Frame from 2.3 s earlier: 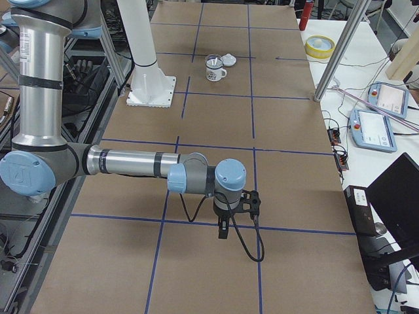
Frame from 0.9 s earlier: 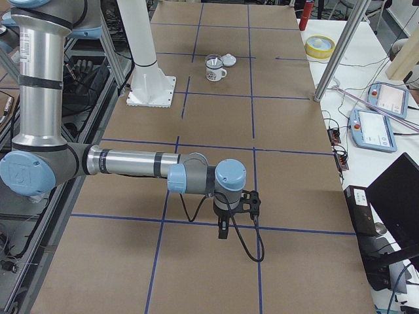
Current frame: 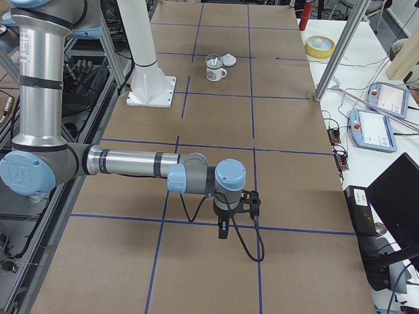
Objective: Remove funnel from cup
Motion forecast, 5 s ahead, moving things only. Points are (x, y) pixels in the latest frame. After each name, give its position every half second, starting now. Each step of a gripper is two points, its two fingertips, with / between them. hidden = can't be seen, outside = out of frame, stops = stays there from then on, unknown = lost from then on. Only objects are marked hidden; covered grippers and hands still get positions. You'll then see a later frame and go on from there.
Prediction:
clear glass funnel: (213, 61) (213, 61) (213, 61) (213, 61) (213, 61) (215, 57) (216, 50) (218, 44) (231, 41) (247, 41) (255, 49)
robot's left gripper: (241, 8)/(240, 13) (236, 25)/(235, 31) (230, 34)/(229, 42) (222, 51)/(221, 59) (215, 60)/(214, 69) (214, 66)/(214, 73) (214, 69)/(214, 69) (217, 53)/(217, 54) (230, 38)/(230, 38) (252, 43)/(253, 43) (266, 47)/(266, 47)

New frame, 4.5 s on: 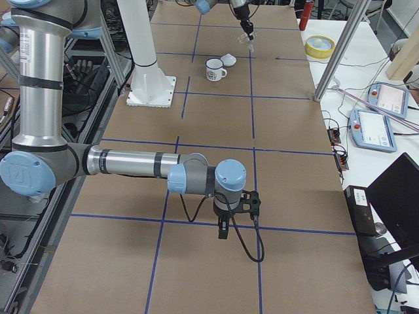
clear glass funnel: (247, 41) (255, 50) (261, 58) (263, 65) stops
robot's left gripper: (253, 43)/(253, 43) (266, 47)/(266, 47) (266, 57)/(266, 57) (266, 61)/(266, 61) (267, 61)/(267, 61) (262, 61)/(270, 58) (252, 57)/(258, 58) (239, 45)/(241, 50) (237, 44)/(239, 49) (234, 45)/(236, 51) (228, 51)/(229, 58)

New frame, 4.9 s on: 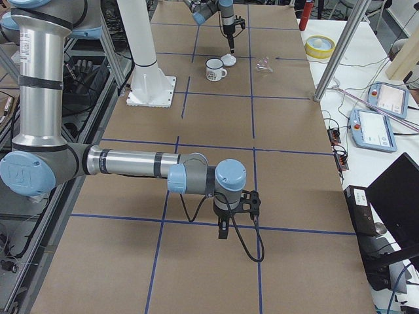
white cup lid: (228, 60) (228, 60) (228, 60) (228, 60) (229, 59) (229, 54) (230, 50) (229, 45) (222, 49) (217, 55) (216, 58)
robot's left gripper: (229, 51)/(230, 57) (226, 54)/(228, 60) (226, 56)/(227, 61) (227, 57)/(228, 61) (227, 57)/(228, 61) (228, 57)/(228, 60) (230, 51)/(230, 53) (228, 40)/(229, 43) (220, 46)/(221, 49) (217, 53)/(218, 56) (215, 56)/(216, 59)

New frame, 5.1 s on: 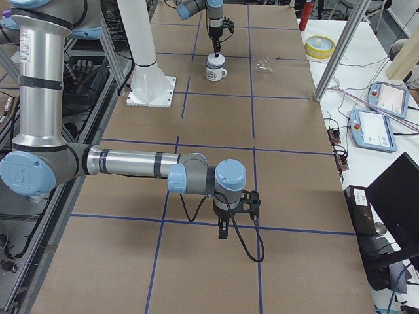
robot's left gripper: (215, 56)/(216, 59) (215, 57)/(216, 60) (214, 58)/(215, 61) (213, 56)/(215, 62) (213, 53)/(215, 61) (213, 53)/(215, 61) (215, 56)/(217, 63) (218, 63)/(220, 69) stops

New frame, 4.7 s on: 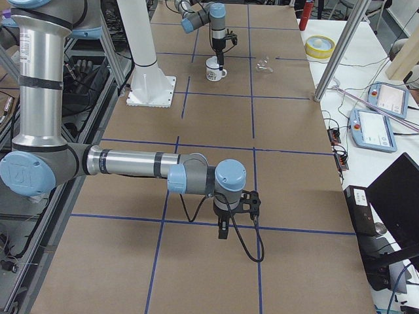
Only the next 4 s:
robot's left gripper: (219, 66)/(220, 72) (219, 63)/(221, 69) (230, 45)/(231, 50) (251, 20)/(249, 26) outside/(251, 6) outside outside stops

